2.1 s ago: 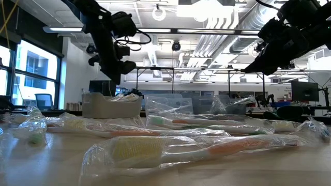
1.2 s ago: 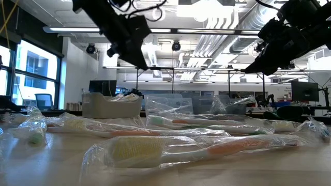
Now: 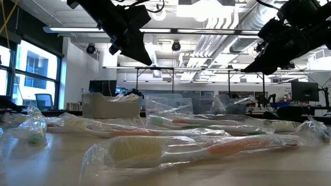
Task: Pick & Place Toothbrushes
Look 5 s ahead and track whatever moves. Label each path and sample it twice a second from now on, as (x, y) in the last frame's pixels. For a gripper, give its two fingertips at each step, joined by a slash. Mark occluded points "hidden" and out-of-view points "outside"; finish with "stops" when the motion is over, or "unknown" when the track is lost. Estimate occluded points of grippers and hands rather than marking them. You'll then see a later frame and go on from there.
robot's left gripper: (151, 64)/(151, 64) (152, 64)/(152, 64) (152, 64)/(152, 64) (161, 56)/(161, 56) (167, 64)/(167, 64) (178, 68)/(178, 68) (178, 69)/(178, 69) (178, 69)/(178, 68) (182, 61)/(183, 60) (182, 60)/(183, 59) (181, 63)/(182, 62)
robot's right gripper: (244, 71)/(244, 71) (244, 69)/(244, 70) (235, 47)/(235, 47) (238, 33)/(238, 33) (232, 43)/(232, 43) (236, 43)/(236, 43) (241, 42)/(241, 42) (240, 42)/(240, 42) (240, 45)/(239, 45) stops

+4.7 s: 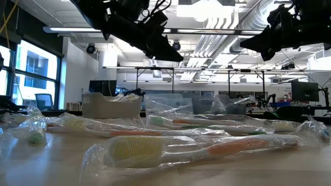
robot's left gripper: (182, 60)/(183, 59) (181, 63)/(182, 62) (176, 68)/(178, 67) (176, 66)/(177, 66) (189, 77)/(190, 76) (191, 75)/(191, 74) (196, 85)/(195, 85) (198, 85)/(197, 85) (200, 82)/(199, 82) (202, 78)/(202, 75) (195, 88)/(193, 86)
robot's right gripper: (240, 45)/(239, 45) (240, 45)/(239, 45) (240, 45)/(239, 45) (239, 47)/(239, 47) (239, 47)/(239, 48) (239, 48)/(239, 48) (240, 51)/(240, 51) (240, 51)/(240, 51) (239, 40)/(239, 40) (240, 32)/(240, 33) (241, 39)/(241, 39)

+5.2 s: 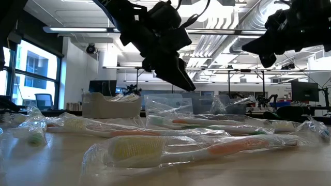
wrapped blue toothbrush: hidden hidden hidden hidden (189, 117) (174, 112) (170, 101) (169, 88) (168, 75) (169, 81) (169, 86)
robot's left gripper: (194, 89)/(191, 89) (184, 97)/(180, 99) (188, 107)/(184, 109) (186, 121)/(182, 123) (184, 125)/(180, 126) (162, 123)/(161, 123) (163, 84)/(163, 84) (166, 72)/(166, 71) (162, 78)/(163, 77) (160, 81)/(161, 80) (165, 90)/(165, 90)

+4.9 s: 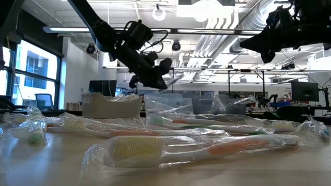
wrapped blue toothbrush: (169, 85) (168, 91) (170, 103) stops
robot's left gripper: (165, 88)/(166, 88) (163, 92)/(164, 91) (161, 94)/(166, 92) (168, 81)/(174, 79) (168, 82)/(174, 79) (168, 82)/(174, 79) (171, 82)/(176, 79) (173, 70)/(177, 67) (160, 62)/(164, 60) (135, 64)/(138, 63) (112, 62)/(114, 61)

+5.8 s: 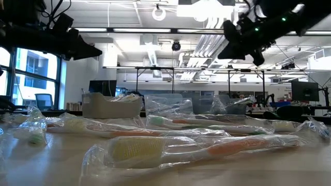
wrapped green toothbrush: hidden hidden hidden hidden hidden hidden hidden hidden hidden (199, 118) (206, 99)
clear plastic bin: (169, 106) (169, 106) (169, 106) (169, 106) (169, 106) (169, 106) (169, 106) (169, 106) (162, 106) stops
robot's left gripper: (100, 53)/(102, 52) (99, 54)/(101, 54) (98, 59)/(101, 58) (98, 61)/(100, 60) (97, 64)/(100, 63) stops
robot's right gripper: (218, 58)/(218, 58) (208, 70)/(208, 70) (200, 99)/(200, 99) (193, 88)/(193, 88) (189, 96)/(189, 96) (188, 98)/(195, 99) (185, 118)/(198, 119) (189, 125)/(197, 125) (197, 128)/(200, 127) (206, 125)/(207, 125) (211, 104)/(212, 104)

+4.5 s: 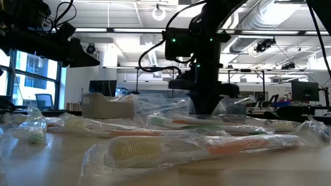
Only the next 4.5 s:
wrapped green toothbrush: (199, 118) (206, 99) (213, 80) (219, 60) (216, 67) (210, 80) (208, 83) (211, 85) (213, 90) (217, 99)
robot's right gripper: (206, 125)/(207, 125) (211, 104)/(212, 104) (217, 73)/(218, 73) (226, 63)/(227, 63) (222, 67)/(223, 67) (210, 84)/(211, 84) (208, 83)/(208, 84) (209, 83)/(210, 83) (217, 96)/(217, 96) (220, 102)/(222, 102)

